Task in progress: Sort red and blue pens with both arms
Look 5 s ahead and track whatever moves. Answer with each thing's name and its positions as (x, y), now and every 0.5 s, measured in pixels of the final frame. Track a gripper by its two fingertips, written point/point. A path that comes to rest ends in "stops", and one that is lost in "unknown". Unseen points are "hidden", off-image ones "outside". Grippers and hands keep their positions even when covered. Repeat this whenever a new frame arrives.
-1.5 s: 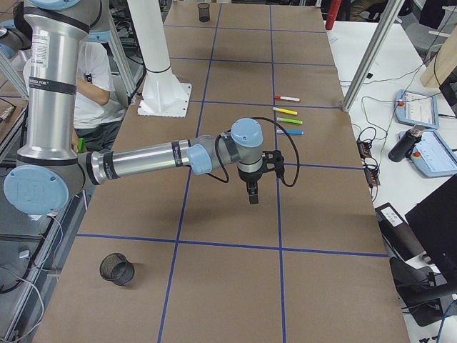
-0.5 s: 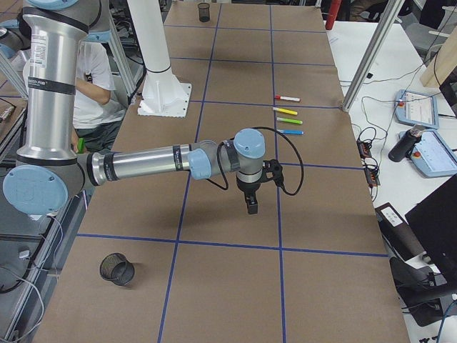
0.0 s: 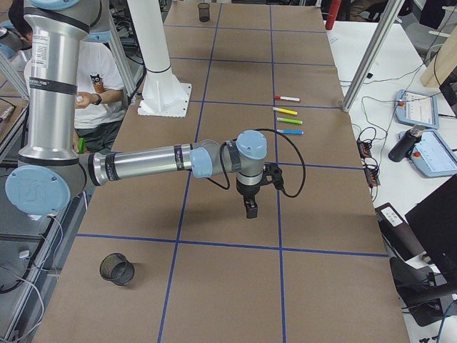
robot's left gripper: outside outside outside/(251, 1) (263, 9)/(261, 13) (264, 35)/(261, 39) (271, 61)/(268, 67) (279, 82)/(275, 89) (282, 90)/(278, 97) (281, 95)/(277, 101) (279, 98)/(277, 103) (278, 99)/(278, 101)
robot's right gripper: (244, 195)/(250, 216) (245, 193)/(251, 214) (245, 180)/(252, 201) (246, 173)/(256, 191) (246, 172)/(255, 191) (247, 170)/(256, 188) stops

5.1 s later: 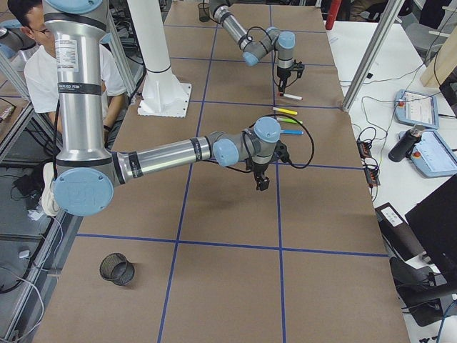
white pen with red cap: (290, 96) (290, 76) (289, 54) (277, 15) hidden hidden hidden hidden hidden hidden (204, 10)
robot's left gripper: (280, 97)/(280, 98) (282, 77)/(282, 78) (282, 48)/(282, 49) (272, 17)/(272, 19) (250, 1)/(250, 2) outside outside outside outside outside outside
robot's right gripper: (249, 170)/(259, 188) (257, 168)/(266, 186) (265, 157)/(272, 174) (266, 151)/(274, 168) (267, 143)/(273, 160) (264, 142)/(270, 158) (265, 133)/(269, 149) (268, 127)/(271, 142) (270, 126)/(272, 141) stops

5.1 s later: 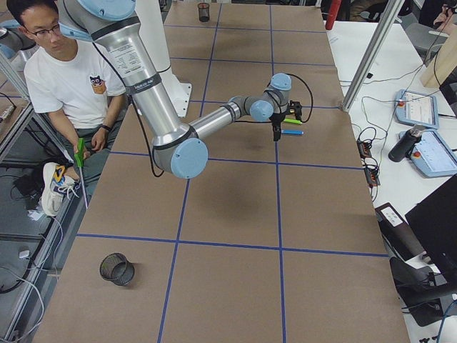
blue pen: (290, 132) (290, 132) (290, 132) (290, 132) (290, 132) (292, 135) (296, 143) (301, 151) (295, 172) (284, 199) (273, 227)
robot's left gripper: outside outside outside outside outside outside outside outside outside outside (268, 1)/(268, 4)
robot's right gripper: (274, 127)/(276, 141) (278, 126)/(279, 138) (283, 125)/(282, 137) (284, 126)/(283, 137) (281, 126)/(280, 136) (280, 129)/(279, 135) (280, 131)/(280, 134) (286, 138)/(285, 141) (290, 180)/(290, 184) (279, 217)/(279, 221) (247, 228)/(248, 232)

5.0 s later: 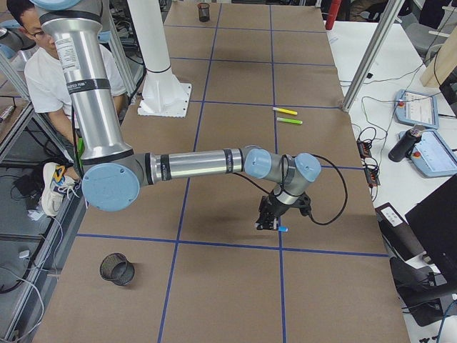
blue pen: (273, 227) (209, 242) (167, 248) (133, 248) (104, 246) (97, 252) (105, 257) (113, 263) (116, 266) stops
robot's right gripper: (246, 228)/(247, 232) (194, 237)/(194, 242) (149, 241)/(148, 247) (116, 242)/(114, 247) (91, 237)/(88, 243) (84, 250)/(82, 255) (89, 261)/(87, 266) (104, 256)/(99, 266) (154, 237)/(147, 263) (217, 218)/(217, 244) (261, 206)/(266, 230)

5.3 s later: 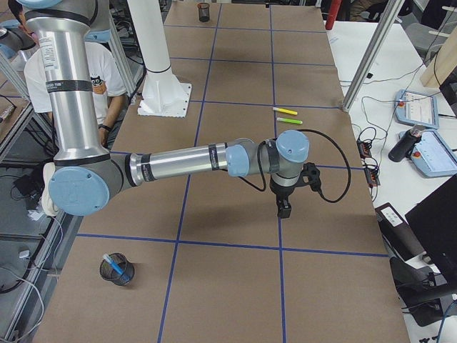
robot's right gripper: (274, 193)/(280, 216) (277, 181)/(284, 202) (275, 181)/(281, 201) (273, 181)/(279, 202) (271, 181)/(278, 202) (270, 181)/(277, 201) (270, 181)/(276, 201) (269, 181)/(275, 202) (268, 182)/(274, 202) stops

